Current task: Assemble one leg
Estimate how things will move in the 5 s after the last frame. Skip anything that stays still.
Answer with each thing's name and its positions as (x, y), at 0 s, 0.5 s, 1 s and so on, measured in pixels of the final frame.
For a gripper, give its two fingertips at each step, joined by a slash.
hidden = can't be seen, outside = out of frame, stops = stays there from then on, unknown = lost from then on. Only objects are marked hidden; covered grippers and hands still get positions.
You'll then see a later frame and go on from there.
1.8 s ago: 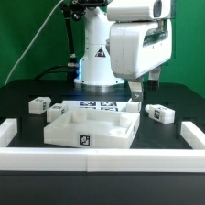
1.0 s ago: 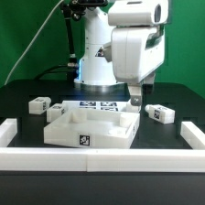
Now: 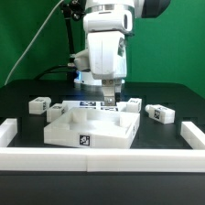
white square tabletop: (95, 127) (95, 127) (95, 127) (95, 127) (95, 127) (94, 127) (92, 127) (89, 127) (93, 129) (95, 131) (99, 133)
gripper: (110, 105)/(114, 102) (114, 108)/(125, 105) (112, 112)/(124, 108) (110, 113)/(122, 108) (102, 121)/(114, 115) (109, 124)/(118, 118) (112, 122)/(115, 120) (113, 121)/(114, 121) (113, 122)/(114, 121) (113, 122)/(114, 121) (115, 125)/(115, 124)

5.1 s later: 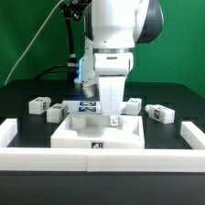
white square tabletop: (100, 133) (115, 135) (138, 137) (151, 137) stops
gripper: (114, 125)/(114, 124) (122, 126)/(122, 125) (142, 129)/(141, 128) (153, 129)/(153, 128) (153, 129)/(153, 128) (155, 133)/(151, 124) (157, 125)/(153, 116) (156, 110)/(157, 103) (153, 110)/(167, 105) (159, 110)/(180, 106) (162, 110)/(183, 105)

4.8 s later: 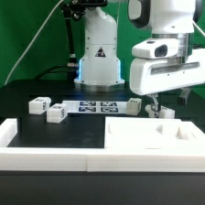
white table leg with tags: (161, 114) (161, 114) (161, 114) (161, 114) (162, 114) (163, 113) (163, 92) (163, 84) (158, 88) (150, 85) (157, 86)
gripper: (159, 110)/(180, 106) (162, 110)/(182, 104) (157, 111)/(178, 104) (158, 118)/(178, 111) (157, 118)/(177, 112) (163, 116)/(172, 113) (163, 99)/(173, 96) (164, 84)/(174, 81) (158, 94)/(169, 91) (147, 72)/(158, 71) (139, 75)/(151, 75)

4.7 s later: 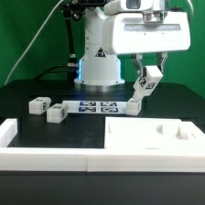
white square tabletop: (150, 137) (150, 137) (150, 137) (150, 137) (150, 137) (150, 137) (150, 137) (149, 137) (145, 136) (139, 135) (139, 136)
white table leg with tags: (148, 83) (163, 89) (177, 95) (189, 100) (187, 102) (186, 104) (187, 106) (190, 115) (187, 119) (180, 120) (180, 120)
gripper: (145, 75)/(156, 74) (145, 72)/(157, 72) (182, 89)/(196, 87) (184, 91)/(198, 89) (177, 90)/(191, 89) (179, 93)/(194, 92) (181, 93)/(196, 93) (184, 105)/(199, 104) (182, 110)/(196, 109) (173, 109)/(188, 109) (166, 112)/(195, 110)

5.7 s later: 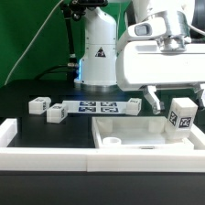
white square tabletop: (139, 136) (139, 136) (139, 136) (139, 136) (139, 136) (139, 136) (139, 136) (139, 136) (141, 136) (146, 137) (152, 138)
white table leg with tags: (181, 121) (181, 121) (181, 121) (181, 121) (181, 121) (181, 121) (181, 121) (180, 121) (181, 121) (184, 121) (187, 122)
gripper: (163, 112)/(196, 110) (163, 111)/(196, 108) (168, 111)/(199, 103) (169, 112)/(200, 103) (164, 112)/(197, 105) (165, 114)/(199, 108) (163, 115)/(197, 109) (173, 114)/(188, 111) (170, 112)/(187, 110) (174, 111)/(191, 110) (178, 112)/(193, 111)

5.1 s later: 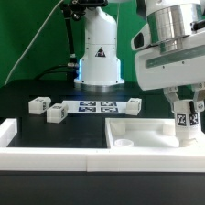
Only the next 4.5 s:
gripper: (181, 113)/(194, 112) (186, 112)/(195, 112) (172, 115)/(202, 114) (170, 116)/outside (174, 114)/outside (174, 115)/outside (181, 114)/(202, 111) (180, 115)/(197, 112) (183, 114)/(200, 114) (186, 114)/(200, 115)

